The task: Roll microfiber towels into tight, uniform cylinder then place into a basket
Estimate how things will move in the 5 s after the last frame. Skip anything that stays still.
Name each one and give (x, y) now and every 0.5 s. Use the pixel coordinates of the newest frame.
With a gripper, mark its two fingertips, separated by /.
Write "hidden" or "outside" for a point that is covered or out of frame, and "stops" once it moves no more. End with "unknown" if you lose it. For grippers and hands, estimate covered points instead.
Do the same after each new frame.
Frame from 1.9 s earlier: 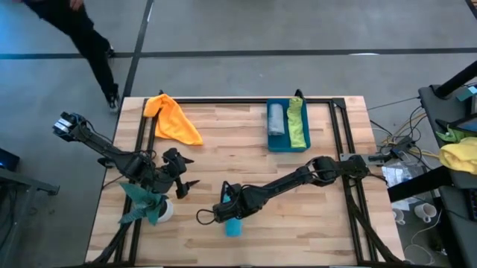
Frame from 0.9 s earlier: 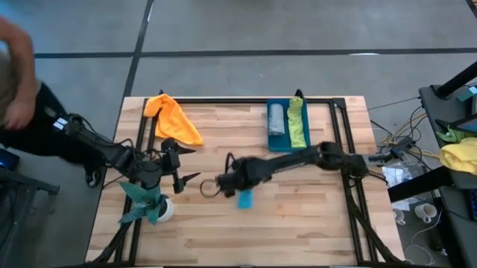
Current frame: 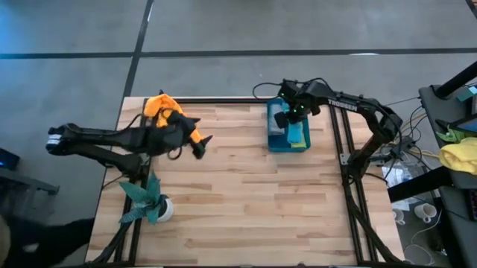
blue rolled towel: (293, 124) (296, 127) (298, 126) (299, 126) (302, 126) (303, 126) (305, 125) stops
teal basket: (288, 125) (288, 125) (291, 125) (291, 125) (294, 125) (295, 125) (296, 124) stops
grey rolled towel: (276, 119) (276, 119) (279, 120) (279, 120) (281, 119) (282, 119) (283, 118) stops
green rolled towel: (296, 123) (296, 123) (299, 123) (300, 123) hidden hidden hidden hidden hidden hidden (306, 121)
robot's left gripper: (200, 119)/(212, 134) (217, 116)/(228, 131) (218, 118)/(231, 132) stops
robot's right gripper: (291, 122)/(291, 122) (295, 126)/(296, 126) (294, 122)/(303, 116) (301, 128)/(299, 116) (302, 138)/(300, 123) (301, 125)/(301, 109) (302, 137)/(302, 124) (302, 127)/(302, 126) (299, 118)/(299, 117) (306, 124)/(306, 124) (308, 107)/(308, 107)

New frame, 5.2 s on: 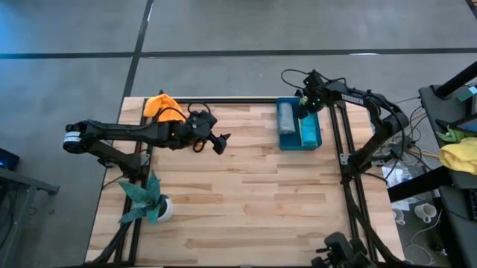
orange towel: (172, 121) (172, 121) (172, 121) (172, 121) (172, 121) (172, 121) (172, 121) (172, 121) (184, 127) (216, 144) (229, 148)
robot's left gripper: (217, 120)/(230, 133) (215, 118)/(228, 130) (209, 114)/(221, 127) (191, 112)/(202, 128) (180, 110)/(190, 127) (173, 110)/(183, 126) (169, 112)/(180, 128) (171, 112)/(181, 128) (177, 118)/(186, 136) (202, 144)/(206, 156) (238, 159)/(242, 168)
robot's right gripper: (309, 109)/(309, 109) (315, 112)/(315, 112) (311, 141)/(311, 141) (307, 132)/(307, 132) (234, 132)/(234, 132) (199, 141)/(202, 135) (197, 143)/(199, 137) (197, 143)/(199, 140) (209, 132)/(209, 132) (248, 141)/(248, 141) (257, 149)/(257, 149)

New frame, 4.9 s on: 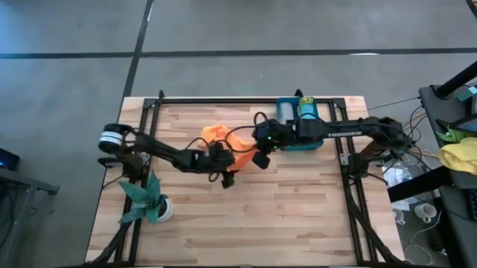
orange towel: (229, 147) (230, 148) (232, 150) (240, 166) (249, 182) (243, 179) (243, 177) (243, 178) (240, 166) (237, 155) (230, 146)
robot's left gripper: (235, 159)/(239, 169) (236, 157)/(240, 166) (228, 155)/(228, 155) (221, 148)/(221, 148) (238, 177)/(238, 177) (240, 160)/(241, 163) (235, 153)/(238, 157) (235, 154)/(242, 157) (235, 156)/(240, 158) (231, 141)/(231, 141) (209, 136)/(209, 136)
robot's right gripper: (254, 146)/(254, 146) (260, 155)/(260, 155) (259, 152)/(259, 152) (266, 142)/(266, 142) (273, 172)/(273, 172) (270, 168)/(270, 168) (269, 168)/(269, 168) (268, 168)/(268, 168) (266, 166)/(266, 166) (259, 147)/(259, 147) (258, 132)/(258, 132)

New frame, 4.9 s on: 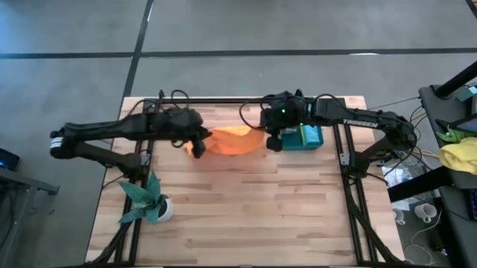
orange towel: (229, 141) (234, 169) (236, 186) (231, 184) (229, 181) (229, 181) (229, 177) (229, 173) (229, 168) stops
robot's left gripper: (212, 132)/(212, 132) (202, 157)/(202, 157) (211, 162)/(211, 162) (204, 156)/(205, 160) (204, 166)/(204, 173) (213, 179)/(213, 186) (213, 184)/(213, 185) (200, 179)/(200, 179) (194, 177)/(194, 177) (196, 169)/(196, 169) (196, 171)/(196, 171)
robot's right gripper: (257, 129)/(257, 129) (267, 145)/(267, 145) (254, 144)/(254, 144) (253, 145)/(254, 141) (252, 160)/(253, 151) (250, 175)/(251, 165) (251, 183)/(252, 173) (262, 184)/(262, 175) (257, 164)/(259, 156) (237, 217)/(236, 205) (230, 224)/(228, 212)

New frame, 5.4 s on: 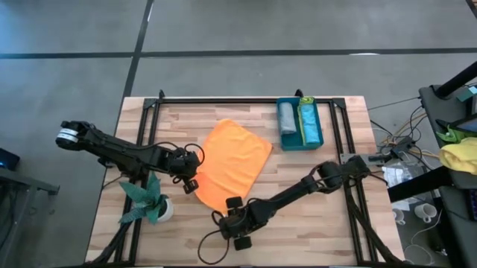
orange towel: (230, 167) (230, 167) (230, 166) (232, 170) (235, 179) (236, 174) (236, 172) (236, 171) (238, 169) (237, 166) (237, 163)
robot's left gripper: (196, 173)/(196, 173) (196, 173)/(196, 173) (196, 173)/(196, 173) (193, 201)/(193, 201) (204, 181)/(204, 181) (205, 159)/(205, 159) (209, 156)/(209, 156) (204, 157)/(204, 157) (212, 152)/(212, 152) (211, 144)/(211, 144) (210, 138)/(210, 138)
robot's right gripper: (231, 227)/(229, 220) (229, 220)/(228, 212) (231, 218)/(231, 214) (254, 221)/(254, 221) (262, 206)/(262, 206) (265, 175)/(265, 175) (269, 164)/(269, 164) (266, 163)/(266, 163) (269, 159)/(269, 159) (271, 155)/(271, 155) (269, 149)/(269, 149)

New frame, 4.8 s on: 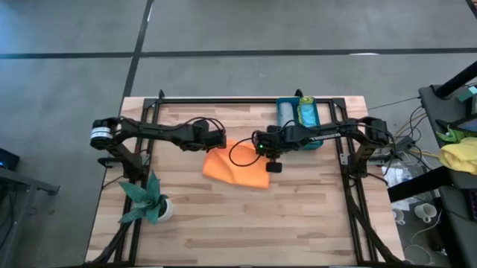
robot's left gripper: (209, 139)/(209, 139) (212, 136)/(212, 136) (209, 134)/(209, 134) (208, 131)/(211, 132) (218, 140)/(224, 145) (207, 156)/(211, 162) (216, 146)/(219, 153) (203, 169)/(205, 176) (207, 159)/(210, 166) (216, 153)/(218, 160) (217, 158)/(219, 165)
robot's right gripper: (267, 151)/(267, 151) (267, 146)/(267, 146) (268, 142)/(268, 142) (268, 139)/(269, 135) (260, 154)/(261, 148) (262, 165)/(263, 159) (256, 160)/(258, 154) (249, 146)/(252, 141) (248, 146)/(254, 142) (259, 174)/(271, 174) (255, 169)/(263, 174)

